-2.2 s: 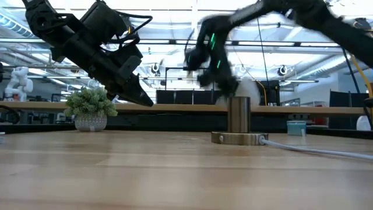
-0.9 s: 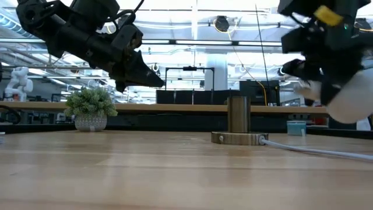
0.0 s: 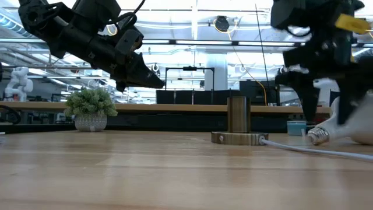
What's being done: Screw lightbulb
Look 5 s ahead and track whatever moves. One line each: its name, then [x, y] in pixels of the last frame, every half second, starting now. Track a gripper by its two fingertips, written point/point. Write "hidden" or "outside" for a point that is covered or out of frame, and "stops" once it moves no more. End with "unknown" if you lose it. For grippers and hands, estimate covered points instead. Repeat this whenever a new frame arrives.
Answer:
white light bulb: [357, 119] [347, 119] [352, 120] [320, 121] [296, 121] [290, 121] [286, 120] [280, 111] [262, 77] [242, 41] [235, 51]
robot's left gripper: [164, 86]/[164, 86] [164, 86]/[164, 86] [164, 86]/[164, 86] [164, 86]/[164, 86] [164, 86]/[164, 86] [164, 86]/[164, 86] [164, 85]/[164, 85] [164, 85]/[164, 85] [164, 85]/[164, 85] [172, 73]/[172, 73] [212, 81]/[212, 81]
robot's right gripper: [339, 123]/[311, 121] [352, 71]/[341, 75] outside [362, 116]/[362, 116] [348, 117]/[348, 117] [316, 88]/[323, 94] [289, 128]/[302, 130] [289, 127]/[293, 128] [255, 49]/[259, 54] [236, 46]/[235, 52] [229, 68]/[228, 73]

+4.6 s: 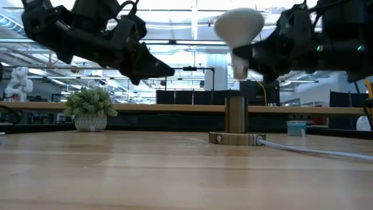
white light bulb: [240, 36] [234, 54] [234, 58] [234, 62] [236, 63] [238, 64] [233, 94] [226, 117] [222, 120] [219, 120] [225, 110]
metal lamp base with socket: [237, 124] [237, 124] [239, 124] [241, 124] [240, 124] [238, 124] [238, 124] [239, 124] [239, 124] [240, 124] [245, 124]
robot's left gripper: [175, 72]/[175, 72] [218, 84]/[218, 84] [227, 81]/[227, 81] [228, 74]/[228, 74] [229, 70]/[229, 70] [228, 73]/[228, 73] [225, 83]/[225, 83] [224, 84]/[224, 84] [223, 85]/[223, 85] [223, 91]/[223, 91] [221, 94]/[221, 94]
robot's right gripper: [233, 53]/[232, 59] [230, 71]/[229, 76] [230, 76]/[229, 81] [230, 79]/[228, 85] [233, 80]/[230, 87] [243, 80]/[240, 88] [250, 82]/[246, 89] [247, 85]/[247, 94] [239, 97]/[246, 101] [221, 127]/[226, 127] [232, 122]/[234, 122]

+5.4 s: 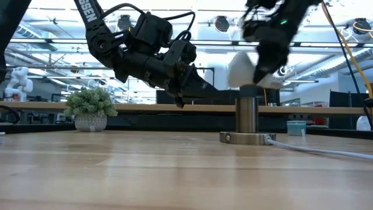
white light bulb: [251, 72] [250, 53] [245, 54] [241, 58] [244, 63] stops
robot's left gripper: [221, 95]/[221, 95] [223, 90]/[223, 90] [225, 87]/[225, 87] [226, 85]/[227, 83] [229, 72]/[230, 70] [229, 73]/[231, 70] [229, 79]/[231, 76] [228, 84]/[228, 82] [234, 81]/[234, 81] [232, 90]/[232, 90] [232, 90]/[232, 90]
robot's right gripper: [256, 83]/[258, 85] [250, 58]/[249, 65] [240, 66]/[239, 70] [237, 70]/[236, 75] [235, 77]/[235, 82] [236, 78]/[235, 84] [236, 78]/[235, 83] [236, 77]/[235, 83] [236, 77]/[235, 83] [238, 84]/[237, 89] [240, 83]/[238, 88]

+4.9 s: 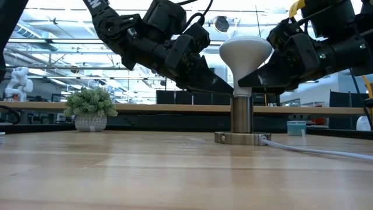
white light bulb: [244, 64] [243, 64] [242, 64] [242, 64] [242, 64] [242, 64] [242, 64] [242, 64] [244, 64] [245, 65] [232, 79]
robot's left gripper: [232, 90]/[232, 90] [232, 91]/[232, 91] [232, 92]/[232, 92] [227, 101]/[227, 101] [232, 90]/[232, 90] [240, 84]/[240, 84] [240, 84]/[240, 84] [238, 90]/[238, 90] [236, 94]/[236, 94] stops
robot's right gripper: [239, 83]/[237, 89] [244, 89]/[242, 94] [250, 84]/[247, 89] [262, 93]/[261, 96] [258, 93]/[258, 94] [257, 93]/[257, 93] [240, 98]/[240, 98] [239, 99]/[239, 99] [242, 100]/[242, 100] [243, 99]/[243, 99] [249, 93]/[249, 93]

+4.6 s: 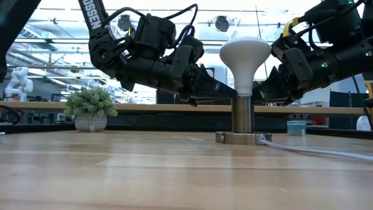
white light bulb: [245, 65] [229, 83] [221, 98] [233, 105] [228, 105] [223, 105] [226, 105] [223, 105] [217, 105] [216, 105] [233, 111]
robot's left gripper: [236, 95]/[236, 95] [234, 95]/[234, 95] [232, 89]/[232, 89] [211, 93]/[211, 93] [178, 65]/[178, 65] [178, 74]/[184, 67] [153, 65]/[158, 50] [143, 81]/[150, 60] [61, 78]/[38, 19] [75, 76]/[70, 23] [43, 83]/[22, 6]
robot's right gripper: [243, 99]/[243, 99] [251, 88]/[251, 88] [259, 96]/[259, 96] [265, 85]/[265, 85] [283, 101]/[283, 101] [282, 102]/[282, 102] [283, 103]/[283, 103] [291, 109]/[291, 109] [295, 123]/[295, 123] [289, 116]/[289, 116] [296, 120]/[296, 120]

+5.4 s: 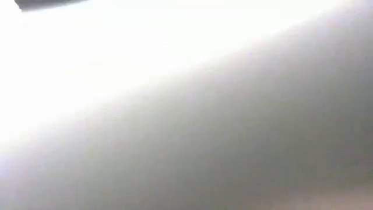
white light bulb: [268, 122] [242, 114] [189, 116] [190, 119] [186, 117] [199, 118] [206, 118] [210, 118] [208, 118] [204, 118] [203, 118]
robot's left gripper: [115, 147]/[131, 123] [167, 77]/[188, 59] [139, 39]/outside [132, 141]/[162, 125] [146, 142]/[165, 141] [162, 142]/[177, 143] [170, 142]/[186, 143] [174, 139]/[191, 138] [168, 143]/[193, 142] [171, 142]/[198, 140] [177, 141]/[196, 139]

